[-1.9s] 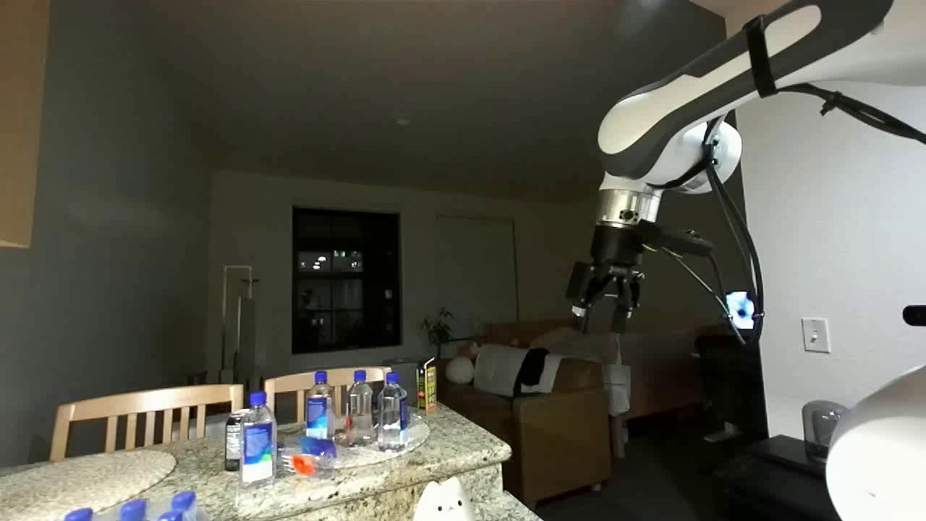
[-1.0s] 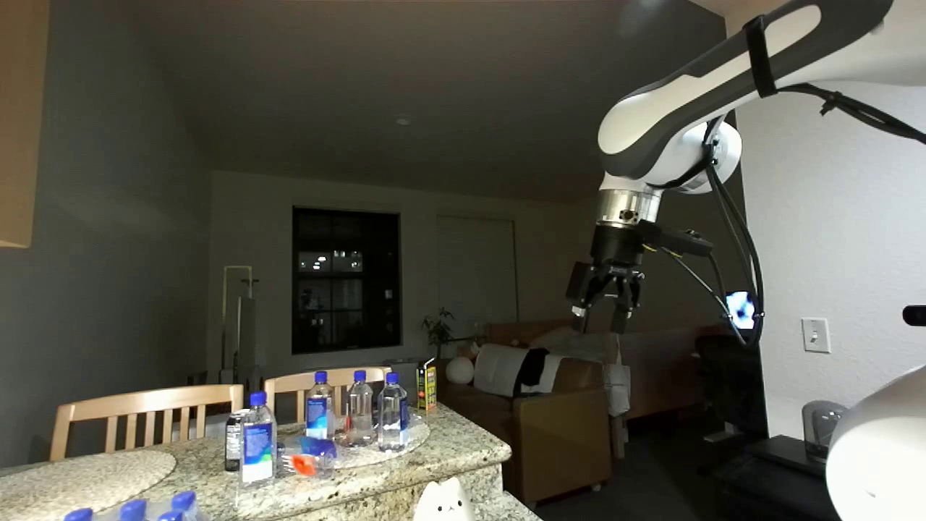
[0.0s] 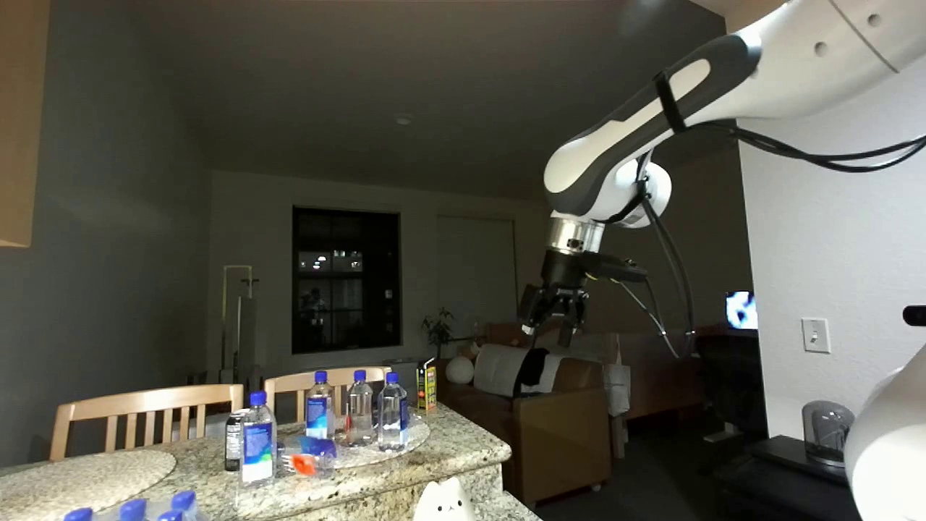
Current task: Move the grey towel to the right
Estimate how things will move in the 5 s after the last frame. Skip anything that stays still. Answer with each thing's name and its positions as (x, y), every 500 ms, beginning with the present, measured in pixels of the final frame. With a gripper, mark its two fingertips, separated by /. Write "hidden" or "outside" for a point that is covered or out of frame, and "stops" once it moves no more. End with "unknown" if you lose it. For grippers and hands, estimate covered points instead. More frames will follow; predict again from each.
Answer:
gripper: (562, 347)/(529, 349) (519, 385)/(496, 388) (498, 407)/(483, 413) (481, 436)/(467, 448) (445, 473)/(417, 505) (419, 496)/outside (408, 507)/outside (380, 494)/outside outside outside outside

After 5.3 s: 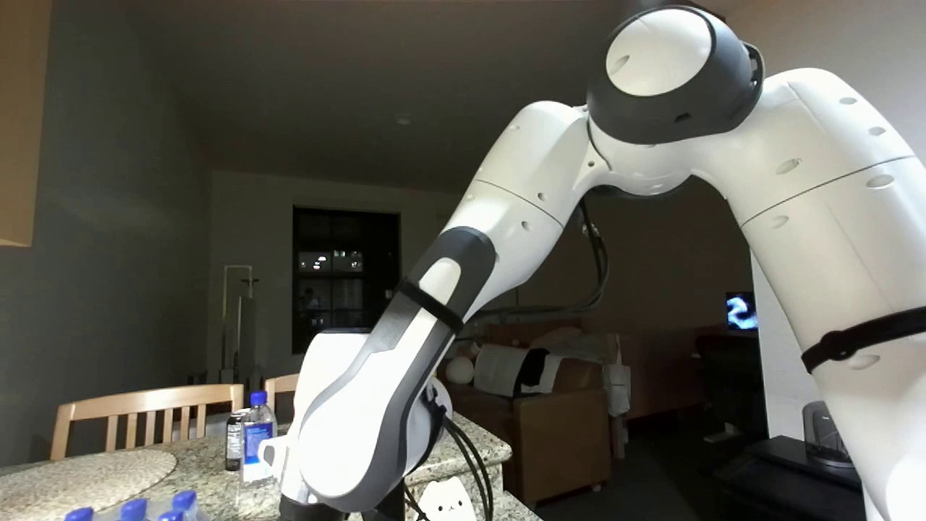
grey towel: hidden hidden hidden hidden hidden (331, 486) (344, 433) (352, 385) (373, 374) (437, 395) (464, 444)
gripper: outside outside outside outside outside (313, 450)/(309, 452) (333, 332)/(329, 333) (343, 267)/(339, 267) (378, 251)/(374, 251) (422, 301)/(418, 302) (456, 331)/(453, 333)

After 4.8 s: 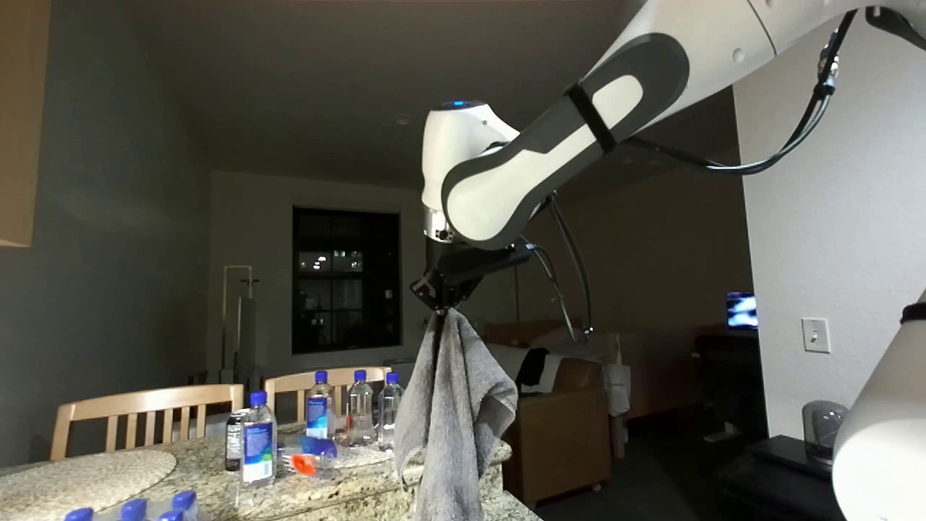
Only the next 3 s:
grey towel: (453, 415) (481, 487) stops
gripper: (448, 320)/(445, 321) (447, 346)/(444, 347) (418, 352)/(415, 353) (392, 350)/(388, 351) (418, 351)/(401, 357) (440, 354)/(411, 369) (466, 377)/(437, 392)

